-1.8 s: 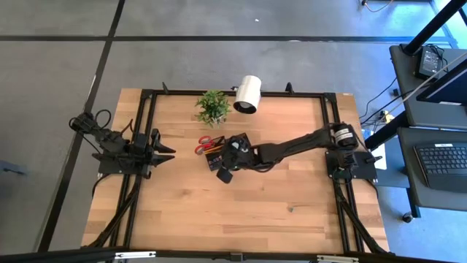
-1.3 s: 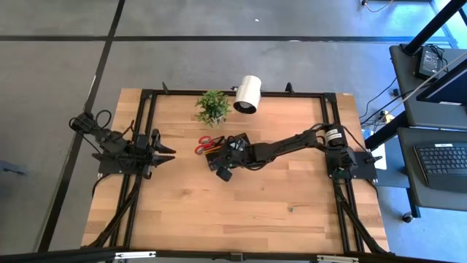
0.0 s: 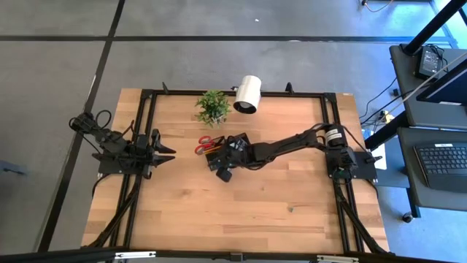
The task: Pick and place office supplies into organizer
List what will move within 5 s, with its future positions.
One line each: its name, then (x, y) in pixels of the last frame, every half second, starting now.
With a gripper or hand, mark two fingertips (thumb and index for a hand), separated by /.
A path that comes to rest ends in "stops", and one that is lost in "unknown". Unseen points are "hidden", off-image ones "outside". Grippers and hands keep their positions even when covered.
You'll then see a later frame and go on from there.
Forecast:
robot's right gripper: (220, 161)/(223, 156) (244, 182)/(246, 176) (287, 197)/(289, 190) (299, 218)/(300, 212) (292, 219)/(293, 212) (291, 213)/(292, 207) (290, 213)/(292, 207) (289, 216)/(292, 206) (291, 227)/(294, 215) (292, 215)/(296, 202) (290, 216)/(294, 204)

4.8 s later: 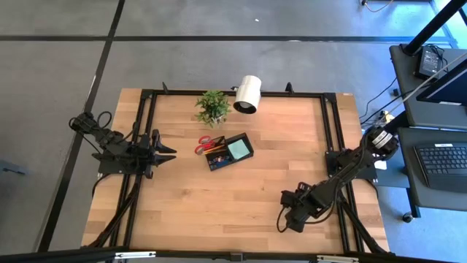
robot's right gripper: (291, 215)/(295, 203) (290, 216)/(293, 204) (290, 216)/(294, 203) (292, 213)/(295, 202) (292, 210)/(295, 203) (293, 209)/(294, 204) (293, 209)/(294, 206) (265, 202)/(266, 199) (230, 161)/(232, 158) (221, 162)/(222, 159) (222, 163)/(223, 160)

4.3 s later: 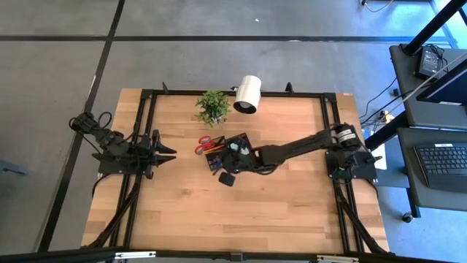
robot's left gripper: (177, 153)/(177, 157) (177, 153)/(177, 157) (177, 153)/(177, 157) (177, 153)/(177, 157) (177, 152)/(177, 157) (177, 143)/(177, 147) (173, 121)/(175, 124) (169, 110)/(172, 113) (169, 112)/(172, 115) (172, 114)/(174, 117) (175, 116)/(177, 120)
robot's right gripper: (221, 160)/(222, 157) (222, 162)/(223, 160) (222, 163)/(224, 160) (223, 163)/(225, 158) (233, 147)/(235, 140) (258, 125)/(260, 119) (278, 111)/(281, 106) (288, 112)/(291, 108) (295, 118)/(297, 114) (299, 118)/(301, 114) (299, 118)/(301, 113)

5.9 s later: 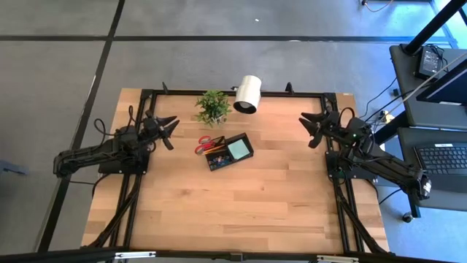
human hand: outside outside outside outside outside outside outside outside (465, 212)/(460, 200) (460, 204)/(455, 193) (454, 194)/(449, 183)

